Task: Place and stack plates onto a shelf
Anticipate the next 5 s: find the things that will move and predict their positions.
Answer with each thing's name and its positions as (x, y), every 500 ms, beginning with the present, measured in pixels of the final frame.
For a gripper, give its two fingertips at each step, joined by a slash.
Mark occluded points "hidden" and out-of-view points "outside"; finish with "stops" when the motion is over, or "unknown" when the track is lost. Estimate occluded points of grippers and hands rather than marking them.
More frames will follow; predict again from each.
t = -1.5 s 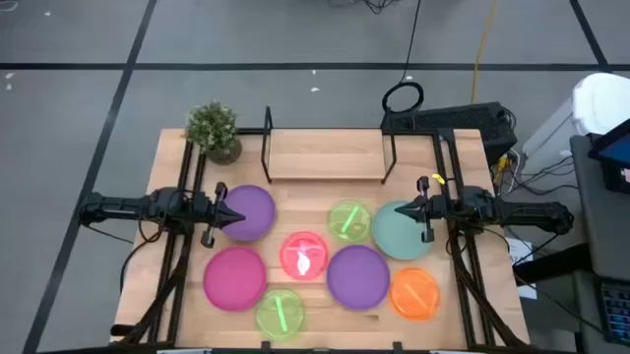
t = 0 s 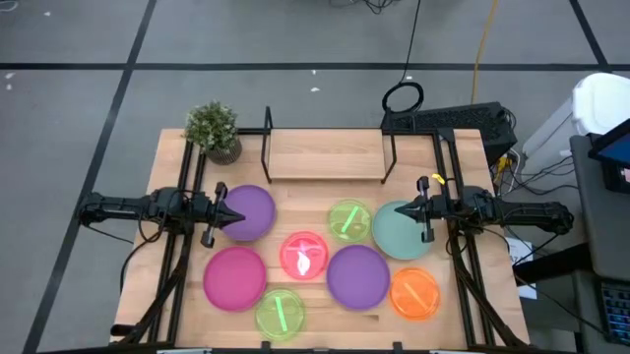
robot's left gripper: (245, 219)/(245, 219) (245, 219)/(245, 219) (245, 219)/(245, 219) (245, 219)/(245, 219) (245, 219)/(245, 219) (245, 219)/(245, 219) (245, 219)/(245, 219) (245, 219)/(245, 219) (239, 213)/(239, 213) (229, 194)/(229, 194) (247, 196)/(247, 196)
robot's right gripper: (394, 212)/(394, 212) (394, 212)/(394, 212) (394, 212)/(394, 212) (394, 212)/(394, 212) (394, 208)/(394, 208) (394, 195)/(394, 195) (391, 181)/(391, 181) (377, 184)/(377, 184) (375, 182)/(375, 182) (369, 194)/(369, 194) (362, 212)/(362, 212)

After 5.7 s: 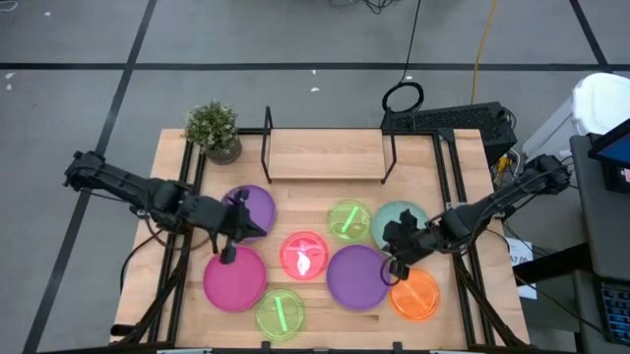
teal plate: (403, 230) (403, 230) (403, 230) (403, 229) (403, 228) (402, 226) (403, 218) (405, 205) (399, 194) (379, 176) (358, 152)
robot's left gripper: (268, 235)/(268, 235) (275, 241)/(275, 241) (275, 238)/(275, 238) (277, 235)/(277, 235) (277, 234)/(277, 234) (277, 235)/(277, 235) (278, 235)/(278, 235) (280, 226)/(280, 226) (283, 220)/(283, 220) (284, 218)/(284, 218) (289, 223)/(289, 223)
robot's right gripper: (383, 250)/(383, 250) (392, 259)/(393, 257) (395, 265)/(395, 257) (401, 260)/(401, 253) (401, 256)/(401, 255) (401, 252)/(401, 252) (403, 241)/(403, 241) (406, 233)/(406, 233) (401, 224)/(401, 224) (380, 208)/(380, 208) (359, 179)/(359, 179)

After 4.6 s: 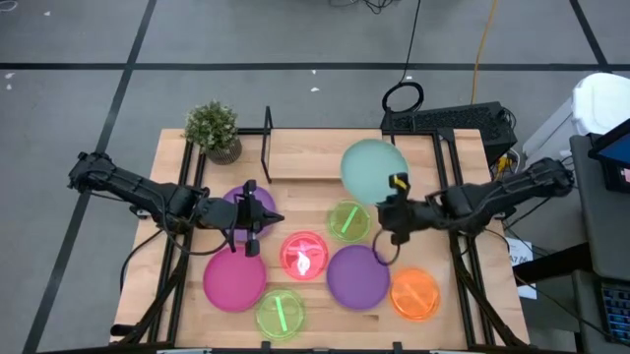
teal plate: (374, 172) (353, 147) (354, 147) (354, 148) stops
robot's left gripper: (284, 218)/(284, 218) (290, 225)/(290, 225) (293, 229)/(293, 229) (292, 232)/(292, 232) (292, 232)/(292, 232) (292, 232)/(292, 232) (292, 235)/(292, 235) (290, 255)/(290, 259) (289, 272)/(286, 279) (284, 265)/(281, 272) (286, 259)/(282, 265)
robot's right gripper: (376, 202)/(376, 202) (356, 175)/(356, 175) (353, 167)/(353, 167) (354, 170)/(354, 170) (356, 173)/(356, 172) (356, 173)/(356, 171) (350, 175)/(351, 166) (356, 208)/(356, 198) (359, 217)/(358, 207) (362, 212)/(362, 203) (363, 212)/(363, 203)

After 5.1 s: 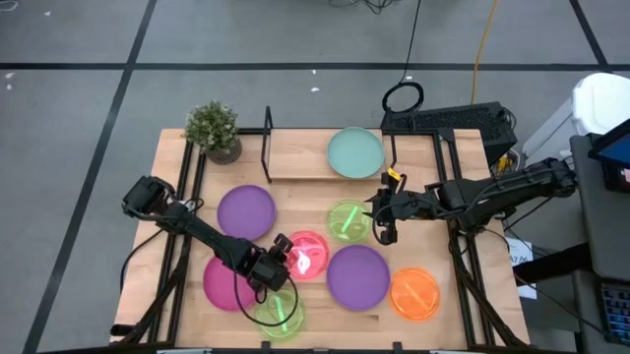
small translucent pink plate: (305, 255) (301, 247) (312, 223) (310, 193) (306, 161) (304, 149) (301, 149) (296, 148) stops
robot's left gripper: (285, 259)/(281, 265) (284, 263)/(284, 263) (294, 243)/(294, 243) (298, 199)/(298, 199) (297, 171)/(297, 171) (298, 168)/(298, 168) (297, 171)/(297, 171) (293, 166)/(293, 167) (294, 162)/(295, 167) (301, 175)/(303, 179) (301, 191)/(303, 196)
robot's right gripper: (363, 212)/(363, 203) (363, 213)/(363, 203) (364, 213)/(364, 204) (365, 213)/(365, 204) (363, 213)/(364, 203) (363, 213)/(363, 203) (363, 213)/(363, 203) (363, 213)/(363, 203) (363, 213)/(363, 203) (362, 214)/(363, 204) (370, 231)/(369, 222)

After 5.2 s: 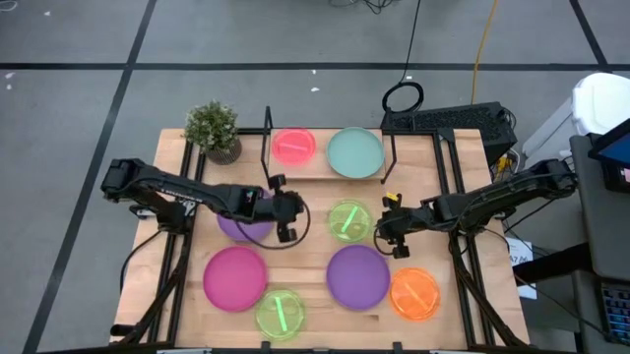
small translucent green plate: (349, 220) (349, 220) (353, 217) (355, 212) (347, 215) (340, 226) (332, 237) (332, 241) (332, 241) (331, 240) (332, 222)
robot's left gripper: (301, 203)/(301, 208) (302, 205)/(302, 210) (302, 205)/(303, 210) (303, 205)/(303, 210) (309, 224)/(308, 231) (311, 234)/(305, 249) (308, 241)/(303, 249) (312, 244)/(308, 250) (310, 248)/(309, 249) (310, 250)/(310, 250) (311, 239)/(311, 239)
robot's right gripper: (375, 236)/(373, 228) (373, 239)/(370, 232) (369, 232)/(367, 228) (365, 228)/(365, 228) (352, 234)/(352, 234) (344, 251)/(344, 251) (345, 255)/(345, 255) (345, 260)/(345, 260) (345, 260)/(345, 260) (342, 258)/(340, 254) (341, 246)/(339, 230)

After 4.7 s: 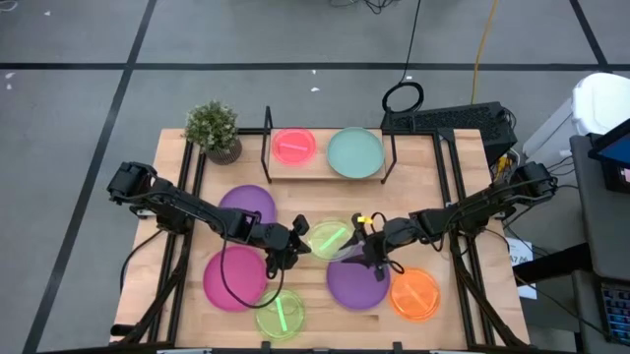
small translucent green plate: (331, 239) (333, 211) (320, 163) (310, 157) (301, 151) (293, 146) stops
robot's left gripper: (310, 250)/(310, 250) (312, 224)/(312, 224) (307, 180)/(307, 180) (295, 159)/(295, 160) (290, 159)/(290, 160) (289, 158)/(290, 162) (292, 159)/(292, 165) (298, 176)/(299, 182) (290, 209)/(290, 215) (287, 226)/(287, 232) (284, 238)/(284, 245)
robot's right gripper: (341, 260)/(336, 249) (350, 233)/(351, 217) (367, 220)/(369, 205) (368, 220)/(370, 205) (368, 220)/(370, 205) (368, 220)/(370, 205) (367, 220)/(370, 204) (361, 237)/(361, 221) (357, 280)/(355, 265) (368, 314)/(366, 299) (374, 316)/(372, 305)

